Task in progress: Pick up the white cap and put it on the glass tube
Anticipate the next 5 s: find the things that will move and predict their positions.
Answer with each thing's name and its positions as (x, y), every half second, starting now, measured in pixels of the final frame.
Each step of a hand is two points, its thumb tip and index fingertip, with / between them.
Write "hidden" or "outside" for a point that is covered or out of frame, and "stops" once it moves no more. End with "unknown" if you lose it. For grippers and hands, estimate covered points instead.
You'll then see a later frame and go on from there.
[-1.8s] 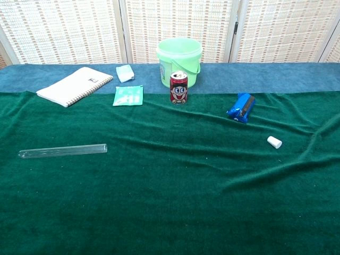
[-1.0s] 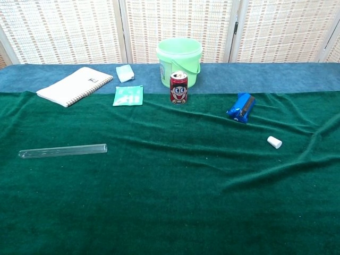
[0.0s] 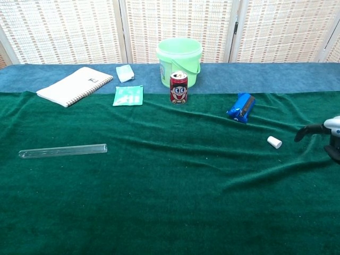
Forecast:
white cap: (275, 142) (275, 142) (270, 137) (269, 135) stops
right robot hand: (326, 148)/(296, 140) (308, 151)/(282, 145) (300, 139)/(275, 133) (297, 133)/(271, 127) (296, 129)/(269, 117) (297, 135)/(271, 103) (286, 135)/(276, 109) (284, 133)/(273, 116) (276, 134)/(267, 124) (272, 137)/(266, 129) (270, 136)/(266, 130)

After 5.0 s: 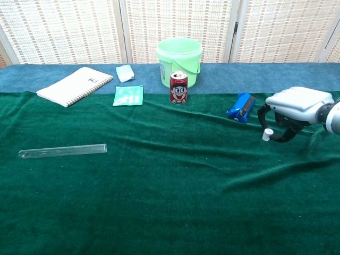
white cap: (268, 134) (266, 131) (284, 107) (311, 91) (320, 94) (319, 98) (318, 100) (317, 102) (316, 101) (287, 88) (233, 70)
clear glass tube: (63, 151) (63, 151) (63, 151) (63, 151) (63, 151) (63, 151) (63, 151) (63, 151) (65, 148) (86, 132) (119, 125)
left robot hand: outside outside (1, 114)/(16, 97) (36, 133)/(50, 116) (68, 155)/(80, 141) (67, 155)/(75, 143) (63, 155)/(70, 145) (61, 156)/(66, 146) (63, 154)/(68, 145) (82, 139)/(86, 130) (112, 136)/(116, 126)
right robot hand: (270, 136)/(266, 130) (269, 132)/(265, 125) (289, 109)/(283, 101) (317, 94)/(311, 85) (326, 96)/(320, 87) (325, 100)/(319, 91) (324, 102)/(318, 93) (323, 104)/(317, 95) (322, 103)/(316, 95) (293, 90)/(287, 80) (240, 72)/(233, 61)

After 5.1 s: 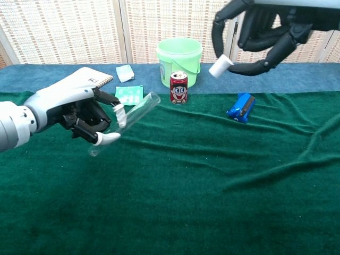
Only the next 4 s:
white cap: (221, 66) (190, 76) (182, 84) (173, 89) (168, 95) (162, 101) (147, 112) (137, 150) (140, 166)
clear glass tube: (125, 124) (142, 125) (143, 125) (139, 126) (130, 126) (124, 127) (108, 126) (99, 145) (103, 155)
left robot hand: (119, 135)/(123, 126) (137, 139)/(140, 129) (138, 139)/(141, 129) (136, 137)/(139, 128) (130, 135)/(133, 126) (124, 135)/(127, 127) (109, 135)/(112, 127) (97, 151)/(101, 142) (97, 159)/(108, 146)
right robot hand: (229, 68)/(221, 57) (198, 79)/(189, 66) (190, 86)/(180, 73) (181, 91)/(172, 80) (175, 99)/(167, 87) (177, 106)/(148, 71) (195, 100)/(153, 43) (253, 86)/(217, 31) (285, 97)/(258, 46)

